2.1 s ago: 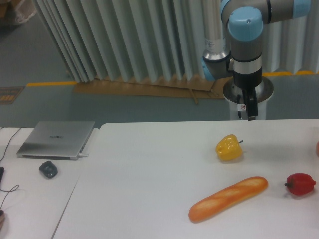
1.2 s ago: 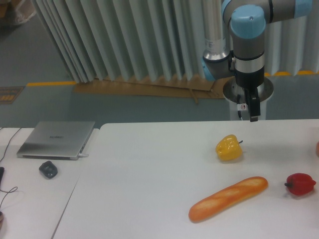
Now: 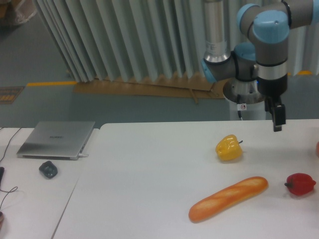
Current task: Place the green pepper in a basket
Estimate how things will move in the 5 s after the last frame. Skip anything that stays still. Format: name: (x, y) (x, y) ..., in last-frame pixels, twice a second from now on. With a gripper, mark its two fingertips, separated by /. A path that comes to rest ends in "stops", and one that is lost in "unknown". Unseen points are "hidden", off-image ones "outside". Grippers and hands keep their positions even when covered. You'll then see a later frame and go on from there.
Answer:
gripper: (277, 130)/(269, 112) (290, 140)/(282, 122) (318, 146)/(307, 130) outside outside outside outside outside outside outside (314, 170)/(307, 152)

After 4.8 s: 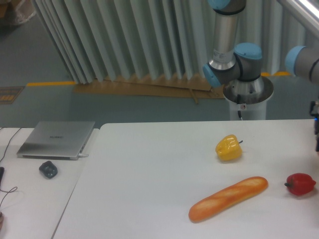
gripper: outside (287, 164)/(284, 145) (274, 163)/(274, 144) (275, 164)/(274, 145) (277, 163)/(276, 144) (274, 163)/(274, 143) (276, 163)/(276, 143) (285, 164)/(284, 144) (280, 160)/(279, 147) (283, 162)/(282, 149) (302, 159)/(300, 146)

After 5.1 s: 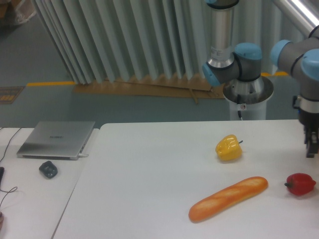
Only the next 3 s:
gripper: (311, 157)/(308, 144) outside outside outside outside outside outside

